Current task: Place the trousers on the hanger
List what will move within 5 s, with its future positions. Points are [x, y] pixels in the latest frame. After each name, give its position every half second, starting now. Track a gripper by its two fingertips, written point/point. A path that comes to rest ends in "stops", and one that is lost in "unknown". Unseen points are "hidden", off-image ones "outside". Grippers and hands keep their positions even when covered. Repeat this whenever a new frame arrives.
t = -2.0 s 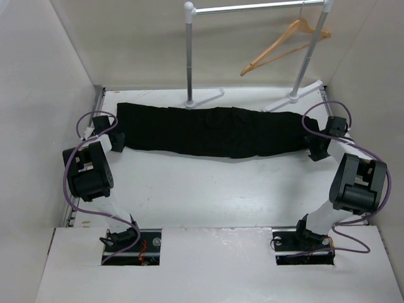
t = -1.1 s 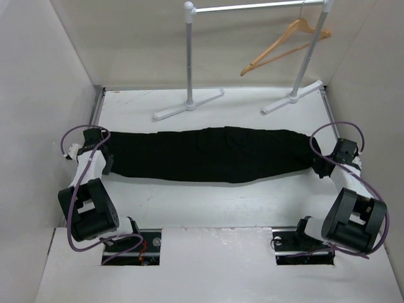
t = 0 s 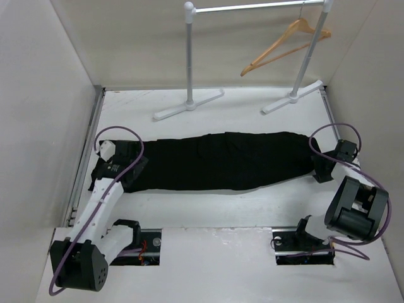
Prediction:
black trousers: [208, 162] [213, 162] [252, 165] [229, 160] [198, 164] stops
robot's left gripper: [132, 175]/[142, 162] [138, 176]/[148, 164] [162, 164]/[174, 155] [124, 171]/[133, 157] [111, 165]/[120, 150] [164, 157]/[175, 147] [153, 166]/[163, 156] [158, 148]/[166, 141] [163, 172]/[171, 166] [154, 170]/[164, 161] [183, 155]/[191, 150]
robot's right gripper: [311, 162]/[315, 174] [325, 155]/[325, 155] [347, 112]/[347, 112] [229, 101]/[229, 101] [155, 166]/[169, 164] [233, 159]/[235, 160] [248, 190]/[251, 191] [243, 164]/[243, 165] [236, 145]/[236, 145] [230, 132]/[236, 138] [240, 169]/[242, 170]

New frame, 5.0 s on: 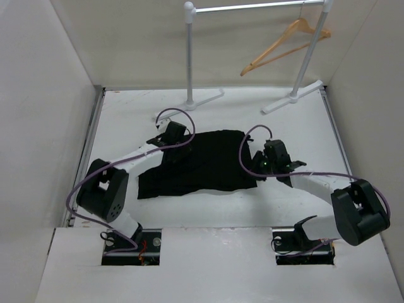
wooden hanger: [289, 44] [289, 44] [289, 44] [289, 44] [289, 44] [284, 41] [264, 40] [266, 57] [268, 73] [262, 132] [259, 146]
robot's left gripper: [182, 155]/[190, 150] [170, 153]/[179, 147] [180, 154]/[184, 151] [177, 158]/[183, 155] [177, 160]/[184, 156] [176, 159]/[183, 155] [175, 155]/[185, 149] [182, 145]/[192, 139] [200, 115]/[212, 109] [240, 123]/[255, 121] [253, 129]/[256, 129]
robot's right gripper: [241, 172]/[242, 174] [241, 169]/[248, 174] [260, 62]/[266, 67] [263, 48]/[271, 55] [257, 52]/[261, 56] [252, 53]/[255, 56] [241, 62]/[244, 64] [243, 77]/[246, 78] [246, 99]/[248, 101] [248, 154]/[250, 155] [247, 166]/[250, 167]

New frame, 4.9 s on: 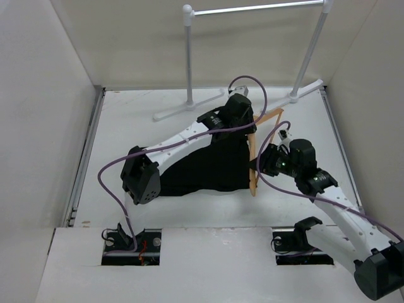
black trousers: [199, 164] [199, 164] [199, 164] [199, 164] [199, 165] [199, 166] [202, 166] [212, 164] [214, 163] [214, 163] [220, 141]
wooden hanger: [260, 142] [251, 164] [250, 163] [251, 162] [252, 162] [252, 161] [244, 161] [218, 160] [214, 162] [209, 163] [216, 133]
robot's left gripper: [251, 129]/[256, 128] [246, 145]/[249, 144] [242, 153]/[245, 152] [240, 150]/[243, 149] [242, 151]/[245, 150] [241, 152]/[244, 151] [238, 153]/[240, 151] [210, 153]/[212, 151] [203, 150]/[206, 149] [204, 149]/[208, 149] [212, 118]/[215, 118]
robot's right gripper: [246, 164]/[249, 165] [264, 162]/[266, 163] [253, 157]/[258, 160] [249, 152]/[253, 154] [244, 153]/[249, 156] [245, 157]/[252, 161] [247, 157]/[247, 157] [259, 152]/[259, 152] [262, 157]/[262, 157] [263, 157]/[263, 158] [258, 133]/[268, 138]

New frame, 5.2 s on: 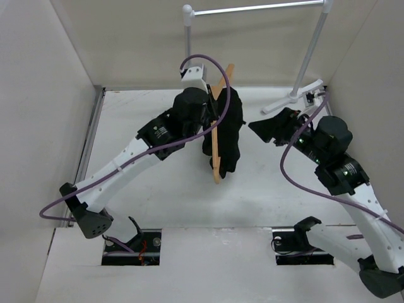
black trousers: [223, 130] [225, 137] [221, 140] [230, 125] [252, 93] [260, 85] [262, 86] [260, 79] [266, 76] [265, 78] [264, 73]
wooden hanger: [219, 119] [223, 122] [220, 126] [229, 100] [260, 58] [271, 49] [272, 50] [270, 48] [272, 46] stops
robot's left gripper: [213, 102]/[217, 102] [220, 105]/[224, 105] [217, 104]/[224, 104] [187, 81]/[217, 77] [142, 117]/[167, 106] [143, 158]/[164, 145] [146, 171]/[166, 158] [146, 173]/[166, 159] [152, 166]/[172, 153] [158, 167]/[179, 155] [157, 166]/[178, 155]
robot's right gripper: [249, 123]/[259, 123] [204, 143]/[213, 142] [202, 149]/[205, 149] [208, 118]/[210, 119] [233, 69]/[235, 72] [247, 57]/[248, 60] [247, 59]/[248, 62] [246, 50]/[253, 64] [269, 74]/[282, 86] [278, 150]/[297, 161] [288, 158]/[289, 159]

